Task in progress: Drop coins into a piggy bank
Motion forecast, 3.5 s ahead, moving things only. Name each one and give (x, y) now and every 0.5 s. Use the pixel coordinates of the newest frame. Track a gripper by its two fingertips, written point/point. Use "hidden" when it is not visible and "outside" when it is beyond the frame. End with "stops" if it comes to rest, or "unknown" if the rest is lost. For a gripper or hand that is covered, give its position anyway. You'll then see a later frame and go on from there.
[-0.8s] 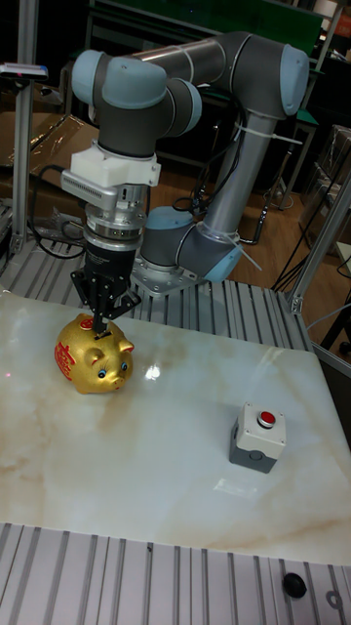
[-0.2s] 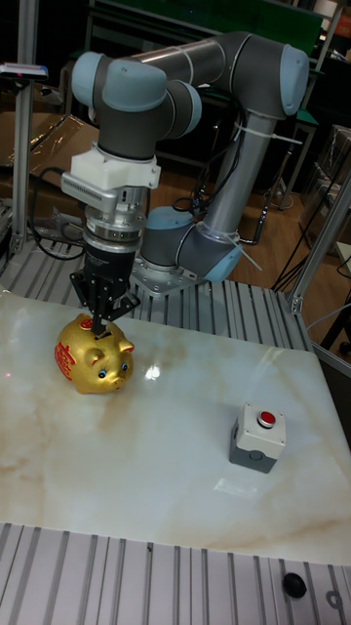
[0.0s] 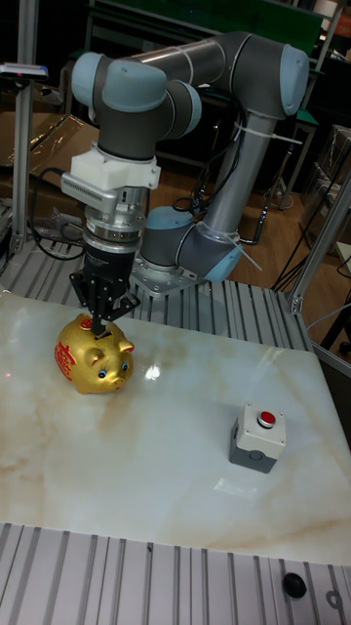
black robot gripper: (98, 333)/(101, 331) (97, 334)/(104, 332) (97, 335)/(106, 333) (98, 336)/(107, 333) (104, 334)/(108, 332) (123, 332)/(126, 330) (140, 328)/(142, 326) (148, 323)/(150, 320)

